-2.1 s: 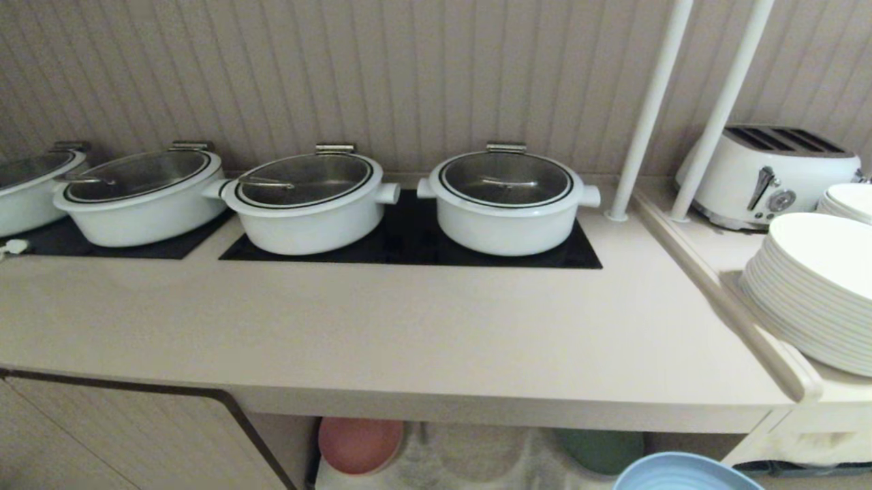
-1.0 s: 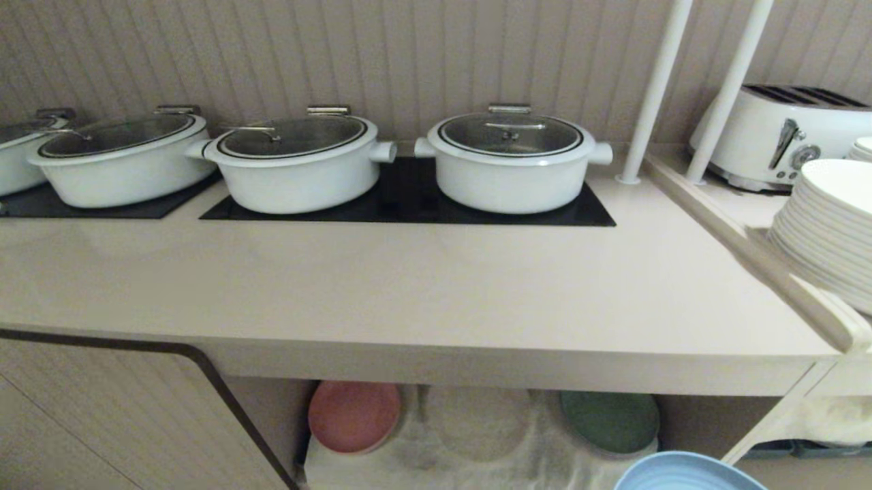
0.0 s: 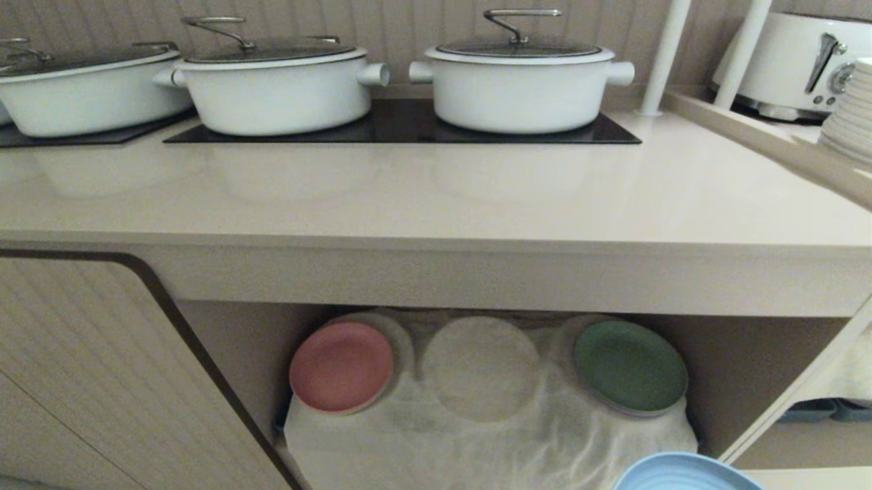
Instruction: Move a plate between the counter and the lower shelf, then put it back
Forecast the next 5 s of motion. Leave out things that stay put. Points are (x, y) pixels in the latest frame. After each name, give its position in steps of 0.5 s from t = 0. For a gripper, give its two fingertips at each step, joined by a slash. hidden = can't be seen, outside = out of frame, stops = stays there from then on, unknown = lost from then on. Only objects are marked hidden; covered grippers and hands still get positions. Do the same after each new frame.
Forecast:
blue plate: (706, 489) (706, 489) (706, 489) (706, 489) (705, 489) (705, 489) (691, 489) (667, 489) (630, 467) (595, 425) (561, 389)
robot's right gripper: outside outside outside outside outside outside outside outside outside (674, 455)/(676, 457) (630, 412)/(632, 413)

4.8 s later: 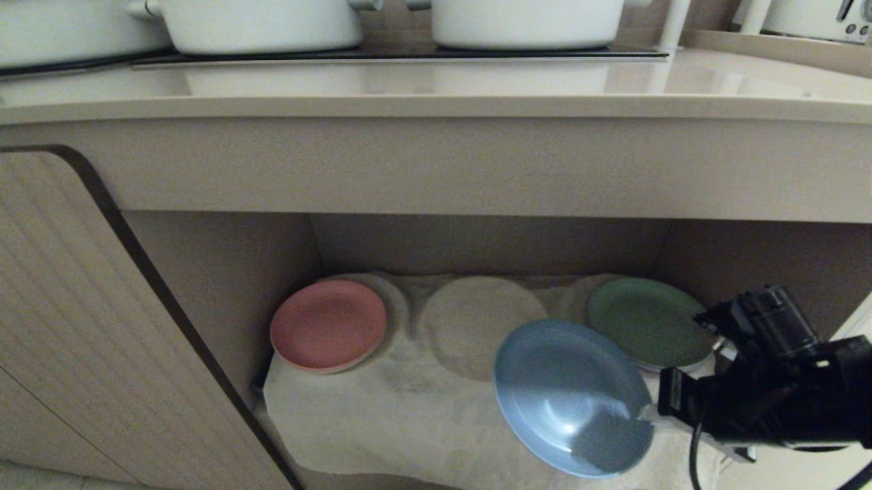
blue plate: (574, 399) (543, 373) (522, 353) (517, 346) (510, 339) (504, 334) (500, 331) (497, 332) (492, 323) stops
robot's right gripper: (645, 422)/(647, 423) (608, 398)/(610, 399) (581, 381)/(583, 382) (576, 374)/(578, 375) (566, 366)/(567, 367) (557, 358)/(558, 359) (553, 358)/(554, 359) (551, 357)/(553, 357) (544, 344)/(545, 345) stops

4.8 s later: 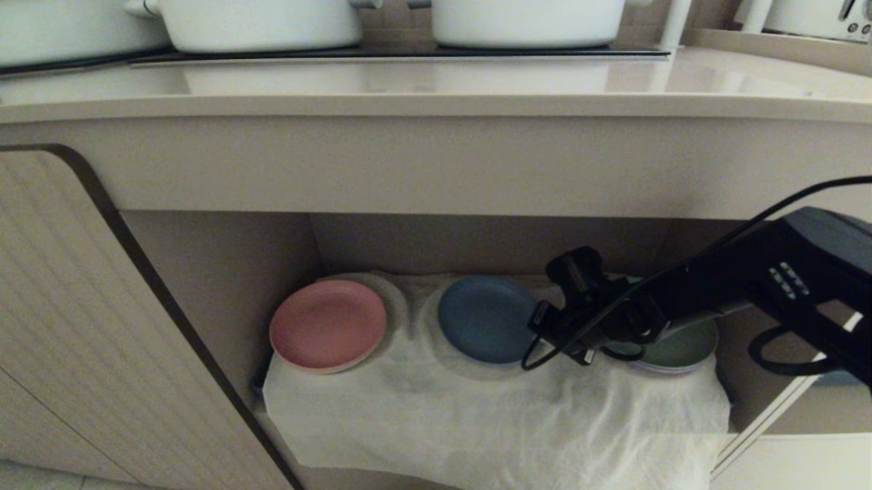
robot's right gripper: (538, 341)/(540, 341) (540, 345)/(542, 346) (539, 342)/(541, 343) (541, 337)/(542, 338) (545, 337)/(546, 338) (546, 336)/(548, 337) (534, 329)/(561, 344) (527, 326)/(568, 349) (528, 324)/(574, 350) (534, 330)/(585, 358) (542, 347)/(599, 376)

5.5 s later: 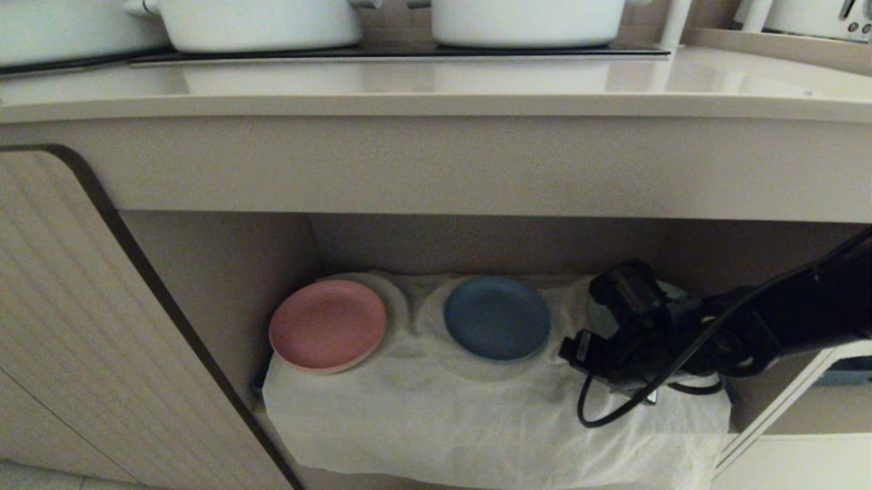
robot's right gripper: (553, 364)/(614, 394) (559, 380)/(625, 409) (599, 409)/(633, 423) (658, 438)/(660, 439) (719, 444)/(723, 445) (772, 434)/(776, 435) (832, 445)/(836, 446) outside outside outside outside

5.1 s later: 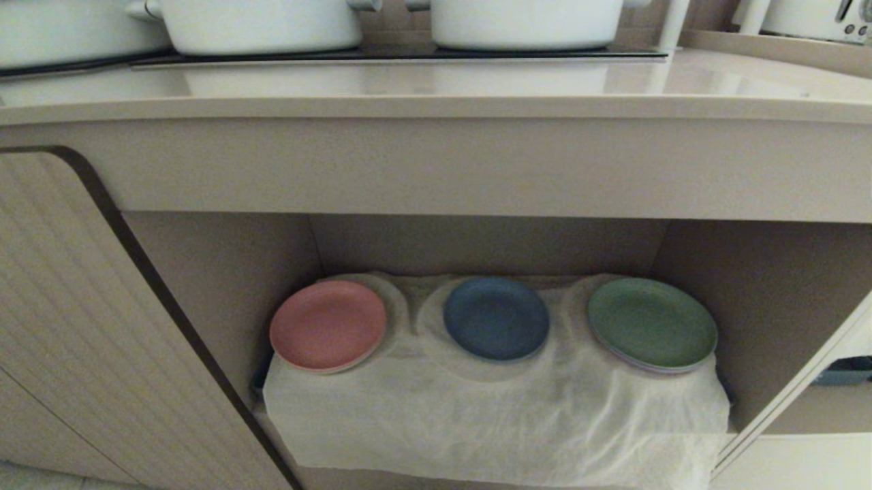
blue plate: (496, 317) (496, 317) (496, 317) (496, 317) (497, 318) (503, 318) (541, 319) (556, 321) stops

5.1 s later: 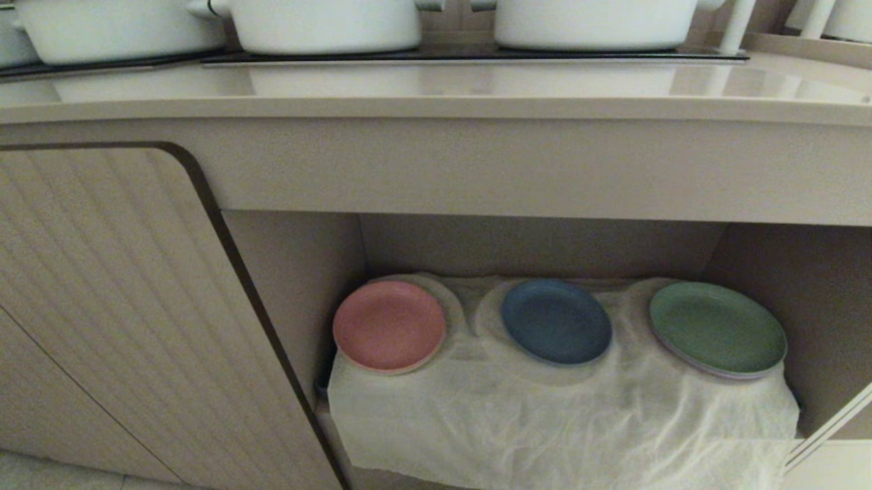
robot's right gripper: outside outside outside (742, 443)/(743, 441) (663, 421)/(664, 420) (617, 363)/(618, 362) (618, 355)/(619, 355) (611, 345)/(612, 345) (605, 340)/(606, 340) (601, 335)/(603, 335) (590, 330)/(611, 336)

